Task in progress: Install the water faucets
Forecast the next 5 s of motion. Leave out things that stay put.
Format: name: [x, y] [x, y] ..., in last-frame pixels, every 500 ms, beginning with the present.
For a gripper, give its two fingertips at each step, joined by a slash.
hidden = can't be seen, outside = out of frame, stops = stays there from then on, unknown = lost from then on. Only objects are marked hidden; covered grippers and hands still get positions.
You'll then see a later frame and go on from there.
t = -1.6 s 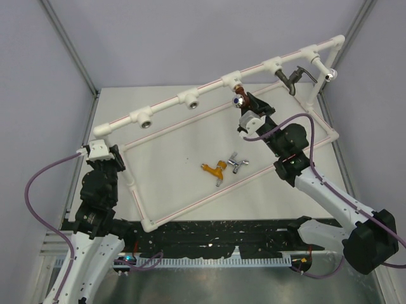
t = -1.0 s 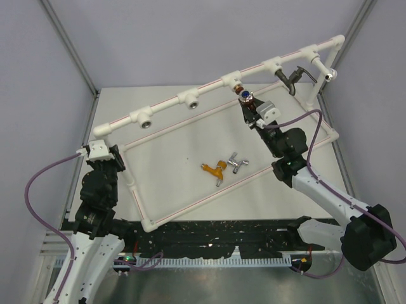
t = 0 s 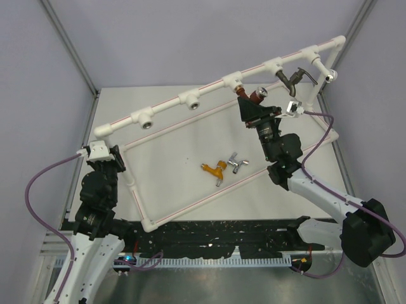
robot's right gripper: [241, 97]/[244, 98] [240, 95]/[240, 98] [243, 96]/[243, 103] [252, 109]/[257, 113] [255, 128]/[282, 114] [258, 119]/[269, 98] [255, 110]/[261, 91] [252, 104]/[256, 94] [246, 104]/[252, 98] [248, 100]/[251, 100] [255, 93]/[253, 100]

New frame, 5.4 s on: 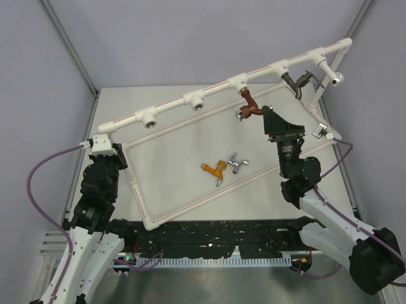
robot's right gripper: [265, 106]/[269, 108] [272, 109]/[303, 94] [260, 124]/[272, 99] [255, 112]/[258, 95] [253, 104]/[256, 98] [246, 102]/[251, 102] [252, 95]/[256, 99] [268, 105]/[292, 101] [270, 109]/[286, 91] [262, 105]/[264, 89] [257, 102]/[259, 92]

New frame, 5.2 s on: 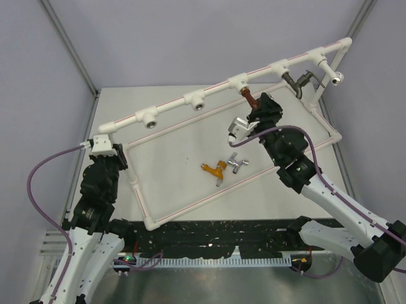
robot's right gripper: [255, 103]/[261, 94] [244, 100]/[252, 101] [253, 95]/[256, 99] [269, 107]/[291, 104] [264, 112]/[287, 91] [257, 116]/[259, 95] [252, 105]/[254, 98] [246, 103]/[253, 100] [248, 95]/[252, 99] [262, 123]/[274, 121] [249, 150]/[267, 148]

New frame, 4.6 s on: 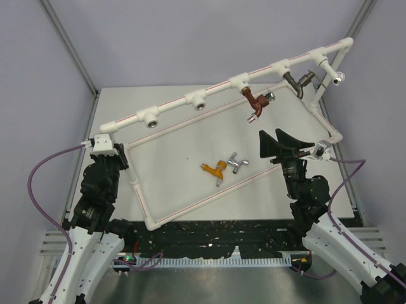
robot's right gripper: [260, 131]/[276, 129] [248, 153]/[266, 150] [258, 142]/[283, 130] [268, 122]/[285, 103] [265, 109]/[276, 89] [262, 102]/[268, 92] [244, 108]/[255, 103] [243, 98]/[243, 101] [257, 102]/[259, 104] [263, 122]/[288, 117] [272, 116]/[296, 94]

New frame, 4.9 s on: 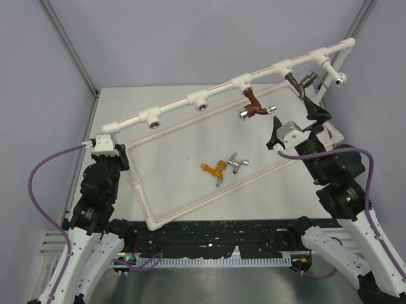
robot's right gripper: [275, 116]/[301, 96] [257, 118]/[265, 97] [255, 104]/[258, 97] [246, 102]/[252, 102] [251, 95]/[249, 101] [262, 106]/[272, 106] [259, 94]/[278, 96] [270, 94]/[277, 103] [271, 101]/[296, 98] [273, 115]/[294, 94] [260, 113]/[270, 90]

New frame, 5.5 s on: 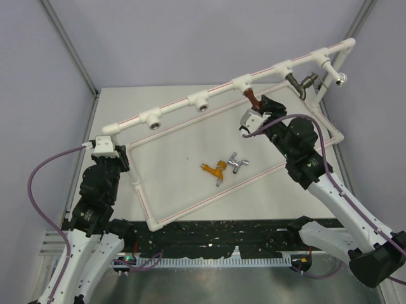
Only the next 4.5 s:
robot's right gripper: [253, 107]/[261, 96] [248, 101]/[255, 102] [262, 99]/[262, 104] [274, 110]/[302, 107] [261, 119]/[279, 96] [255, 115]/[260, 93] [250, 106]/[257, 96] [248, 97]/[259, 96] [262, 93]/[264, 99] [281, 95]/[307, 92]

